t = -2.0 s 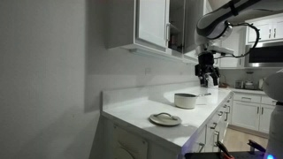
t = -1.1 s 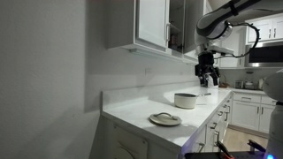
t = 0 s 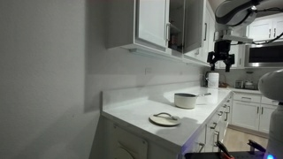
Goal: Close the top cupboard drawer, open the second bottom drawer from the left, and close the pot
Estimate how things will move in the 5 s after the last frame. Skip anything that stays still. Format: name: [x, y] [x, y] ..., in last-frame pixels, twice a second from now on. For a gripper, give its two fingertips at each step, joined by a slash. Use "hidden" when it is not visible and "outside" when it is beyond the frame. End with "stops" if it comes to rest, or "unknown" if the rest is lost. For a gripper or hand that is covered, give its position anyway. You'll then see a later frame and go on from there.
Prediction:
gripper: [226, 72]/[213, 71] [237, 63]/[222, 63] [243, 55]/[228, 56] [242, 47]/[227, 48] [244, 41]/[229, 43] [240, 39]/[226, 41] [232, 37]/[221, 40] [228, 35]/[219, 35] [221, 33]/[215, 30] [220, 36]/[215, 33] [220, 37]/[218, 35]

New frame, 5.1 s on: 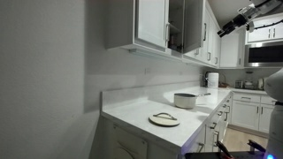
white cupboard door: [195, 25] [195, 25] [193, 25] [192, 25] [191, 25] [191, 25] [189, 25] [187, 25] [182, 25] [180, 25] [178, 26]
gripper: [220, 37]/[218, 34] [212, 34]/[210, 32] [203, 36]/[199, 36] [197, 37]/[195, 36] [195, 37]/[193, 37] [197, 39]/[194, 39] [197, 40]/[193, 40] [195, 39]/[189, 38] [188, 40]/[182, 40] [186, 41]/[180, 41] [187, 48]/[183, 48]

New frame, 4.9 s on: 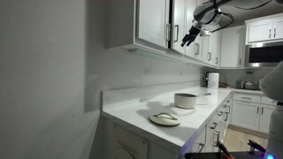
gripper: [187, 46]/[182, 46] [187, 48]/[184, 48] [194, 50]/[191, 50] [203, 53]/[198, 53] [209, 57]/[202, 57] [216, 62]/[208, 62] [227, 67]/[217, 67] [230, 69]/[219, 69] [230, 69]/[219, 70] [240, 73]/[229, 73] [249, 77]/[236, 76]

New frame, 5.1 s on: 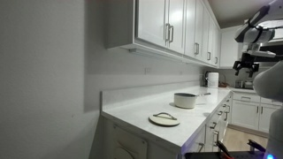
gripper: [249, 78]/[237, 76] [250, 85]/[237, 83] [248, 93]/[235, 91] [248, 98]/[235, 95] [241, 102]/[229, 98] [238, 106]/[226, 103] [239, 112]/[227, 109] [237, 113]/[225, 110] [238, 116]/[226, 112] [238, 121]/[227, 116] [235, 123]/[225, 117]

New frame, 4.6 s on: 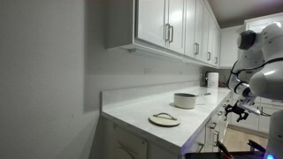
gripper: [238, 122]/[226, 116] [234, 124]/[224, 117] [228, 126]/[219, 119] [227, 128]/[218, 121] [226, 131]/[218, 124] [223, 130]/[215, 124] [222, 131]/[214, 125] [221, 132]/[214, 126] [216, 129]/[213, 127] stops

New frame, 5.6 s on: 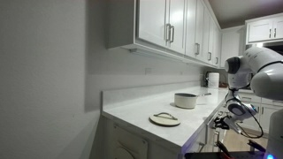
white-fronted wooden drawer: [212, 127] [216, 128] [226, 132] [229, 133] [232, 134] [236, 135] [240, 136] [242, 136] stops
gripper: [216, 128]/[215, 127] [226, 131]/[224, 130] [249, 137]/[248, 136] [257, 140]/[255, 138] [259, 140]/[258, 139] [271, 144]/[269, 142] outside/[281, 145] outside outside outside outside

